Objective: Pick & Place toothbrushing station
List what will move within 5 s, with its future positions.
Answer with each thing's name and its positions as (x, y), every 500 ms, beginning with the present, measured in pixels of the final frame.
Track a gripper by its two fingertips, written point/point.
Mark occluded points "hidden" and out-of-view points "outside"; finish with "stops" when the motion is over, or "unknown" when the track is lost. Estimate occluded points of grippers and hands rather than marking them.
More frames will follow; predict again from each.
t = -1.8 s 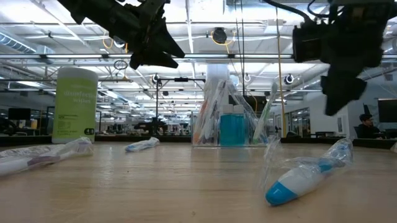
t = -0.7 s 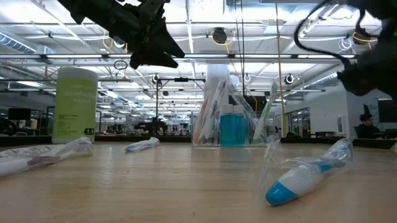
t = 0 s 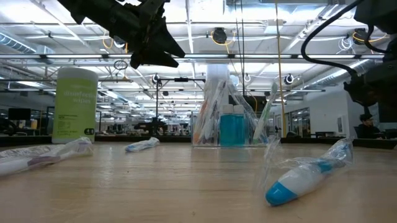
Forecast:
wrapped green and white toothbrush: hidden (386, 149) (377, 144) (356, 130) (308, 106) (279, 94) (257, 87) (260, 94) (263, 102) (265, 105) (265, 105)
robot's left gripper: (178, 65)/(184, 55) (178, 65)/(184, 55) (178, 65)/(184, 55) (178, 65)/(184, 55) (178, 65)/(184, 55) (178, 65)/(183, 56) (178, 65)/(183, 56) (178, 65)/(183, 56) (178, 65)/(184, 56) (177, 67)/(183, 57) (154, 98)/(162, 91)
robot's right gripper: outside outside (390, 157)/(391, 158) (333, 125)/(333, 126) (265, 78)/(266, 79) (245, 54)/(245, 55) (253, 68)/(253, 68) (269, 84)/(269, 84) (270, 95)/(270, 96) (268, 93)/(270, 96) (266, 87)/(270, 92)

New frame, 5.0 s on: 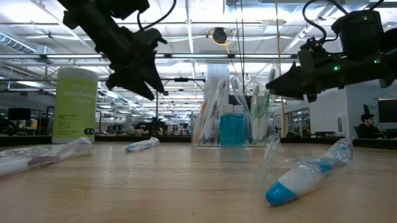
small wrapped blue toothbrush: (142, 145) (142, 145) (141, 145) (137, 145) (136, 132) (160, 92) (182, 61) (192, 59) (203, 79) (206, 99) (203, 115)
robot's left gripper: (154, 98)/(162, 91) (145, 126)/(157, 123) (139, 146)/(153, 145) (141, 147)/(145, 147) (143, 141)/(144, 140) (174, 87)/(175, 86) (192, 50)/(193, 49) (202, 43)/(203, 42) (209, 62)/(210, 61) (216, 81)/(217, 81) (214, 96)/(216, 96)

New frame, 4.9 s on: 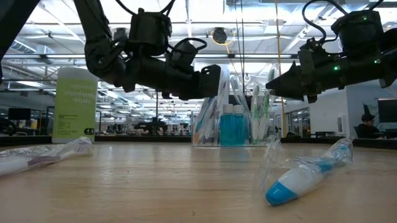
small wrapped blue toothbrush: (203, 114) (203, 120) (202, 126) stops
robot's left gripper: (215, 92)/(216, 92) (213, 102)/(215, 102) (213, 105)/(216, 105) (210, 105)/(220, 105) (206, 74)/(215, 71) (191, 55)/(198, 50) stops
robot's right gripper: (266, 87)/(270, 93) (266, 87)/(270, 93) (266, 88)/(270, 94) (266, 88)/(270, 94) (266, 85)/(268, 92) (262, 79)/(263, 88) (257, 89)/(263, 92) (264, 94)/(271, 95) (290, 86)/(293, 91) (391, 100)/outside outside

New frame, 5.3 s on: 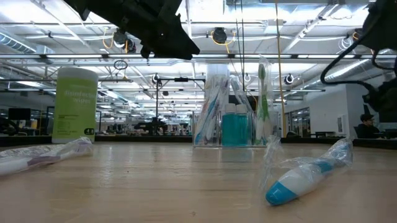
wrapped green and white toothbrush: (265, 103) (265, 103) (265, 103) (265, 103) (265, 103) (265, 103) (265, 103) (263, 104) (260, 104) (256, 104) (256, 104)
wrapped orange and white toothbrush: hidden hidden hidden hidden (313, 68) (263, 38) (267, 71) (271, 91) (268, 99) (264, 103) (266, 104)
robot's left gripper: (192, 56)/(198, 51) (192, 57)/(198, 52) (192, 57)/(198, 52) (191, 58)/(198, 53) (191, 58)/(198, 53) (191, 58)/(198, 53) (191, 58)/(198, 53) (191, 58)/(197, 53) (190, 60)/(198, 54) (192, 62)/(198, 55) (177, 85)/(183, 76)
robot's right gripper: outside outside outside (362, 100)/(363, 102) (286, 47)/(286, 49) (261, 4)/(261, 5) (262, 51)/(263, 52) (272, 79)/(273, 79) (268, 88)/(268, 88) (264, 95)/(264, 96) (263, 95)/(265, 97)

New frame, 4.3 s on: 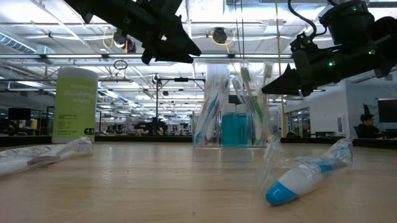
wrapped purple and white toothbrush: (40, 158) (40, 158) (40, 158) (40, 158) (41, 157) (43, 156) (50, 154) (65, 152) (101, 133) (152, 100) (202, 68)
robot's left gripper: (193, 60)/(199, 53) (186, 74)/(192, 66) (146, 105)/(153, 94) (92, 111)/(102, 97) (52, 130)/(68, 121) (51, 158)/(68, 150) (73, 155)/(76, 154) (91, 149)/(91, 149) (138, 117)/(138, 117) (196, 64)/(196, 64) (215, 46)/(216, 46)

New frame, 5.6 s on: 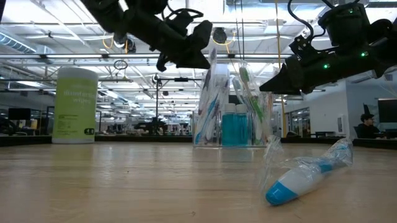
wrapped purple and white toothbrush: (206, 87) (203, 95) (202, 103) stops
robot's left gripper: (209, 65)/(209, 65) (204, 76)/(204, 76) (201, 89)/(201, 89) (198, 94)/(199, 94) (197, 95)/(201, 94) (193, 96)/(200, 95) (186, 82)/(192, 79) (184, 75)/(190, 71) stops
robot's right gripper: (260, 89)/(267, 92) (260, 89)/(267, 92) (260, 89)/(267, 92) (260, 89)/(267, 92) (259, 87)/(266, 90) (266, 72)/(270, 78) (281, 86)/(285, 90) (312, 94)/(305, 110) (355, 38)/(313, 65) (373, 94)/(315, 105) (355, 161)/(312, 154)

